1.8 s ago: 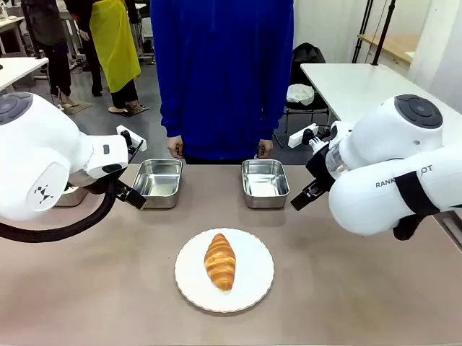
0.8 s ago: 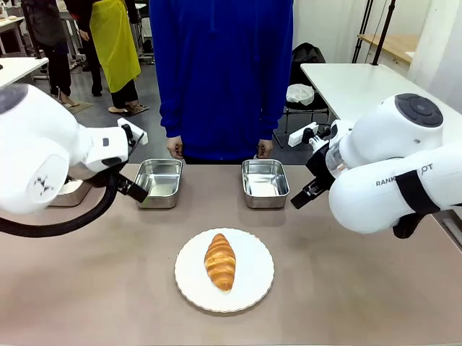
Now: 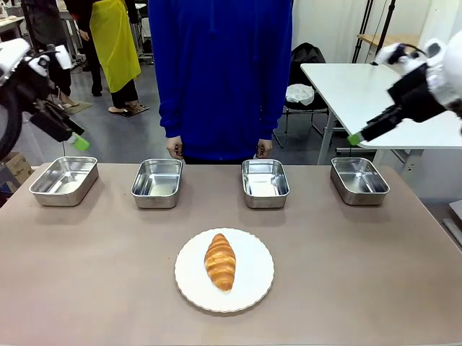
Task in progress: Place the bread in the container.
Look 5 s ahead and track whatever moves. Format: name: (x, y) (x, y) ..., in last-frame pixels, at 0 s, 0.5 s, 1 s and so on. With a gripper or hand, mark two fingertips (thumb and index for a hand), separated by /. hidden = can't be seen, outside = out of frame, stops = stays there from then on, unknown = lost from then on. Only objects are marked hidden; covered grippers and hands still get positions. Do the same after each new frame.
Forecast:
hand on the left: (180, 154)/(179, 157) (180, 154)/(178, 157) (179, 154)/(178, 157) (179, 153)/(178, 157) (179, 153)/(178, 157) (179, 153)/(178, 157) (179, 153)/(179, 157) (180, 154)/(179, 157) (180, 153)/(179, 157) (172, 148)/(167, 154) (170, 145)/(162, 157)
robot's left gripper: (85, 148)/(83, 133) (80, 150)/(82, 135) (46, 123)/(48, 112) (28, 114)/(35, 110) (25, 119)/(32, 117) stops
robot's right gripper: (372, 128)/(355, 141) (384, 135)/(372, 150) (414, 104)/(405, 114) (427, 103)/(421, 108) (443, 108)/(437, 111) (442, 112)/(437, 115) stops

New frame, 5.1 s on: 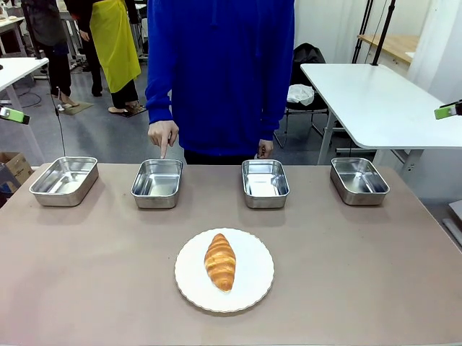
hand on the right: (260, 154)/(262, 157) (264, 155)/(266, 158) (270, 155)/(272, 157) (272, 156)/(274, 158) (268, 156)/(270, 159) (262, 156)/(265, 158) stops
robot's left gripper: (25, 118)/(31, 119) (25, 118)/(31, 119) (25, 118)/(31, 119) (25, 118)/(31, 119) (32, 102)/(24, 110) (121, 115)/(91, 123) (137, 123)/(106, 132) (184, 157)/(145, 166) (228, 204)/(186, 214) (243, 230)/(203, 239) (238, 251)/(200, 258)

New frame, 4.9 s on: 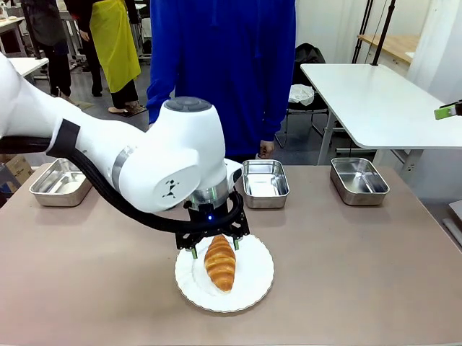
croissant bread: (220, 262) (220, 262) (222, 263) (223, 263) (219, 247) (197, 209) (155, 154) (158, 167) (161, 173) (162, 176) (160, 180)
robot's left gripper: (238, 248)/(200, 255) (240, 260)/(202, 265) (240, 261)/(209, 265) (236, 261)/(213, 265) (234, 258)/(215, 261) (209, 196)/(189, 198) (169, 150)/(151, 151) (169, 169)/(154, 169) (173, 168)/(153, 168) (178, 168)/(148, 169) (178, 169)/(149, 169)

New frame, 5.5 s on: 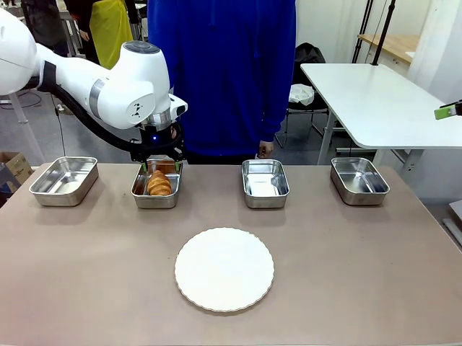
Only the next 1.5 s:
hand on the left: (172, 145)/(164, 157) (177, 146)/(173, 154) (182, 148)/(181, 153) (182, 151)/(181, 154)
robot's left gripper: (178, 169)/(150, 169) (159, 161)/(128, 163) (128, 187)/(92, 187) (124, 207)/(86, 208)

